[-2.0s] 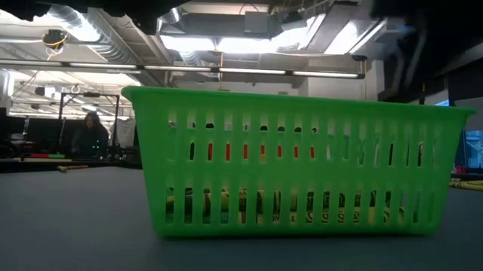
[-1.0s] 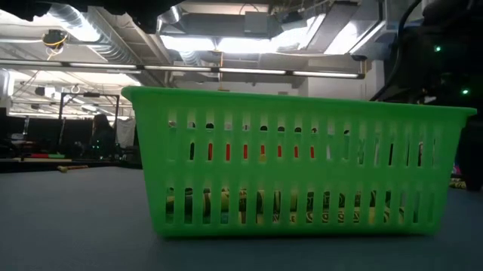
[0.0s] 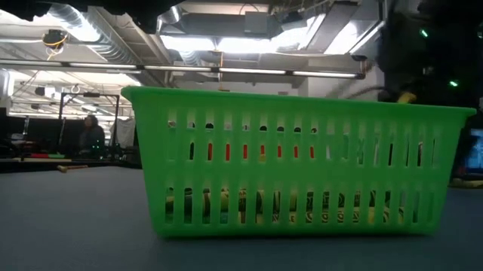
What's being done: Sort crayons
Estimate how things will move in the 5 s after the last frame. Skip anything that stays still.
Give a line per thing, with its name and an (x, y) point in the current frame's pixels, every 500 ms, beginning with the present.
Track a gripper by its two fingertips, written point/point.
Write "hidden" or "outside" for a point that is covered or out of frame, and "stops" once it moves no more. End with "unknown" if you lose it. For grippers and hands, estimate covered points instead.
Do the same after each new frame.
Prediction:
robot's right gripper: (449, 178)/(449, 177) (393, 141)/(393, 141) (333, 4)/(331, 7) (310, 47)/(309, 50) (329, 28)/(310, 56) (393, 49)/(380, 64) (444, 103)/(434, 104) outside outside outside (453, 157)/(453, 157)

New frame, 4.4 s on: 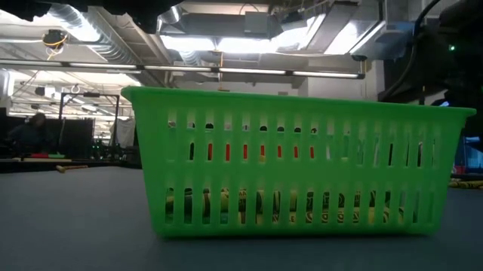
robot's left gripper: outside outside outside (203, 0)/outside (216, 35)/(217, 31) (217, 53)/(219, 50) (171, 102)/(174, 103) (104, 128)/(100, 130) (84, 148)/(70, 148) (70, 162)/(53, 162) (66, 171)/(52, 169)
robot's right gripper: outside (476, 170)/(476, 170) (364, 112)/(364, 112) (307, 113)/(308, 113) (295, 134)/(296, 134) (295, 117)/(299, 118) (286, 97)/(287, 99) stops

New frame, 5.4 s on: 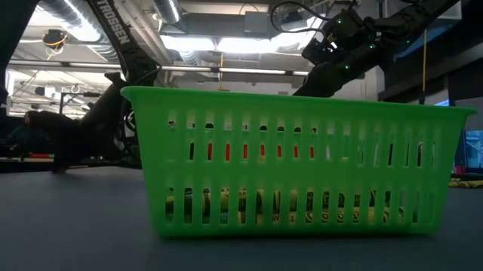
golden yellow crayon: (66, 168) hidden hidden hidden (237, 37) (240, 54) (242, 72) (287, 145) hidden hidden hidden
robot's left gripper: (60, 171)/(57, 171) (84, 161)/(84, 161) (136, 132)/(136, 132) (200, 84)/(200, 84) outside outside (257, 23)/(257, 22) (270, 61)/(270, 40) (228, 67)/(223, 60) (214, 24)/(211, 18) (219, 12)/(217, 6)
robot's right gripper: (285, 97)/(285, 98) (285, 97)/(285, 99) (292, 101)/(292, 102) (310, 94)/(310, 99) (309, 84)/(306, 92) (313, 67)/(307, 77) (310, 68)/(306, 77) (310, 68)/(306, 77) (311, 73)/(308, 81) (348, 112)/(348, 116) (447, 141)/(445, 140)

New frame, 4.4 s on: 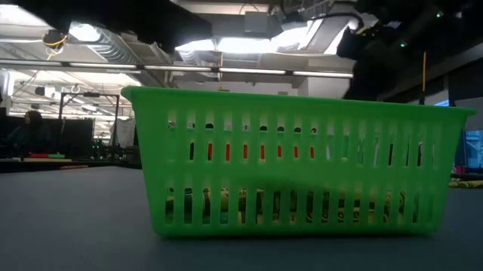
yellow crayon: (466, 184) (466, 184) (466, 184) (466, 184) (466, 184) (466, 184) hidden hidden (340, 89) (336, 20) (326, 47)
robot's left gripper: (214, 33)/(211, 27) (219, 12)/(217, 7) (217, 7)/(215, 0) (217, 7)/(215, 1) (217, 7)/(215, 1) (218, 4)/outside (218, 4)/outside (217, 8)/(215, 2) (218, 16)/(216, 10) stops
robot's right gripper: (331, 105)/(331, 109) (429, 137)/(428, 137) (463, 161)/(453, 155) (462, 173)/(450, 166) (462, 176)/(449, 170) (467, 183)/(460, 180) (435, 169)/(433, 169) (375, 132)/(375, 132) (334, 80)/(333, 81) outside (307, 2)/(304, 7)

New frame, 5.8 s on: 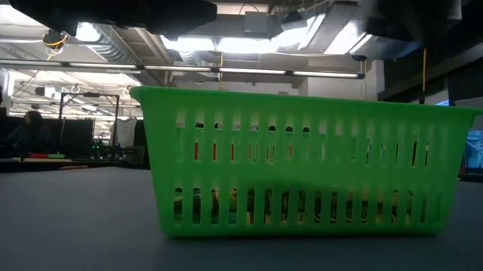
yellow crayon: hidden hidden hidden hidden hidden hidden (400, 33) (303, 59) (294, 124) hidden hidden
robot's right gripper: outside/(418, 29) outside outside outside outside outside outside (277, 27)/(275, 31) (286, 64)/(278, 77) (334, 29)/(325, 43) (342, 105)/(345, 106)

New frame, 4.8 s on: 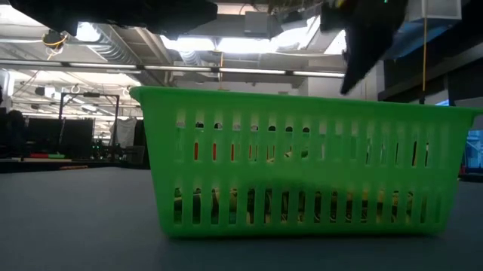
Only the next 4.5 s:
robot's right gripper: (344, 79)/(342, 83) (338, 128)/(347, 128) (335, 157)/(345, 157) (336, 169)/(345, 169) (338, 175)/(344, 175) (345, 172)/(346, 172) (346, 144)/(346, 144) (307, 81)/(306, 83) (294, 46)/(292, 50) (302, 65)/(287, 87)

